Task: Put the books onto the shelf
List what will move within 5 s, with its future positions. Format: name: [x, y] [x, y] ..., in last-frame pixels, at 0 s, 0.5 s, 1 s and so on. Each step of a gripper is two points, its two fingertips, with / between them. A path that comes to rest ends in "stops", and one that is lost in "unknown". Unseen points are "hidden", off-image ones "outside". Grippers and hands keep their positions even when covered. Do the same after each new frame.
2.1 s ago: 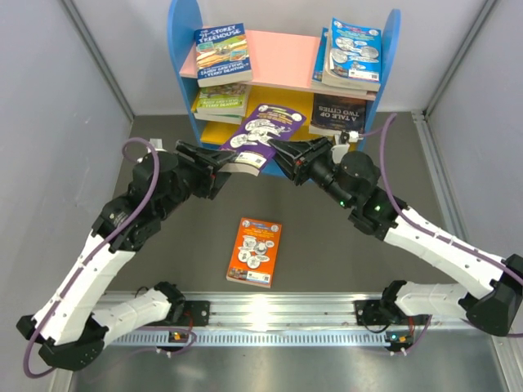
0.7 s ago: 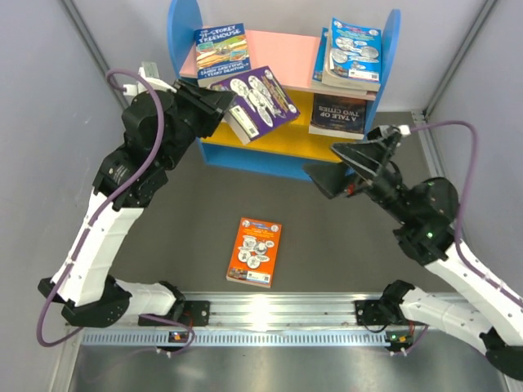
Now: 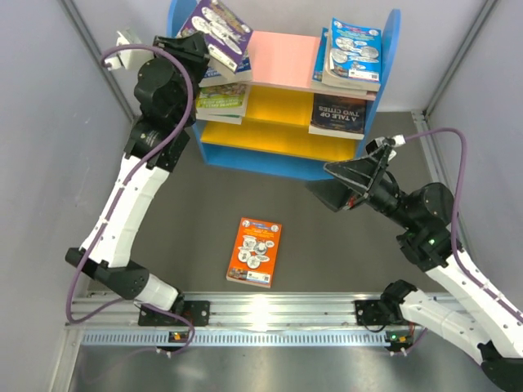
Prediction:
purple book: [215, 35] [213, 43] [211, 45] [210, 47] [209, 47] stops
robot's left gripper: [196, 40]/[199, 33] [194, 56]/[195, 49] [186, 71]/[202, 42] [164, 70]/[189, 53] [240, 41]/[240, 41] [278, 69]/[278, 69] [230, 66]/[230, 66] [242, 72]/[246, 70] [203, 141]/[232, 133] [218, 257]/[242, 248] [246, 258]/[249, 256]
robot's right gripper: [324, 164]/[307, 181] [326, 162]/[309, 180] [330, 161]/[313, 179] [327, 164]/[312, 183] [324, 166]/[311, 184] [328, 171]/[316, 188] [327, 168]/[316, 186] [317, 171]/[312, 188] [307, 194]/[320, 204] [286, 245]/[306, 256] [263, 255]/[280, 266]

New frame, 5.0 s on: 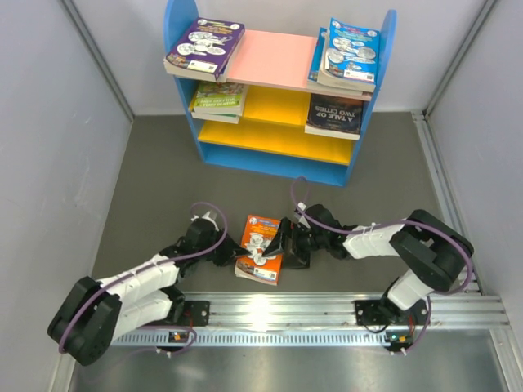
orange book: [261, 250] [262, 251] [262, 244] [274, 228] [279, 202] [282, 152] [304, 138] [325, 130] [333, 123] [338, 111] [337, 104]
robot's left gripper: [247, 257]/[248, 255] [247, 255]/[248, 253] [246, 258]/[248, 255] [237, 208]/[261, 203] [272, 243]/[301, 258] [261, 241]/[293, 251] [268, 243]/[299, 253] [271, 237]/[302, 249] [263, 196]/[291, 208] [285, 181]/[308, 197] [290, 161]/[314, 177]
robot's right gripper: [263, 256]/[280, 267] [264, 265]/[282, 275] [270, 266]/[272, 268] [277, 241]/[280, 244] [283, 213]/[286, 216] [289, 180]/[293, 182] [310, 158]/[312, 161] [328, 152]/[330, 156] [339, 141]/[340, 146] [347, 131]/[347, 136] [352, 122]/[353, 138]

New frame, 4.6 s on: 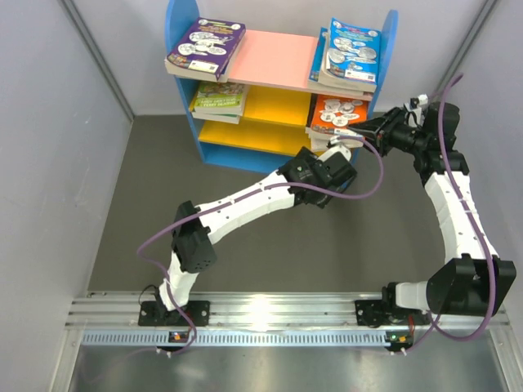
robot's left gripper: [289, 174]/[313, 191] [288, 157]/[312, 174] [297, 154]/[322, 169] [260, 172]/[289, 183] [191, 205]/[223, 208] [158, 211]/[185, 203] [161, 205]/[186, 197] [168, 198]/[192, 193] [172, 192]/[197, 190] stops
robot's right gripper: [349, 129]/[349, 133] [352, 121]/[353, 139] [354, 134]/[355, 154] [343, 151]/[349, 170] [338, 194]/[354, 194] [349, 192]/[368, 193] [348, 194]/[371, 198] [344, 195]/[369, 198] [347, 192]/[374, 196] [362, 197]/[390, 198] [362, 187]/[390, 186]

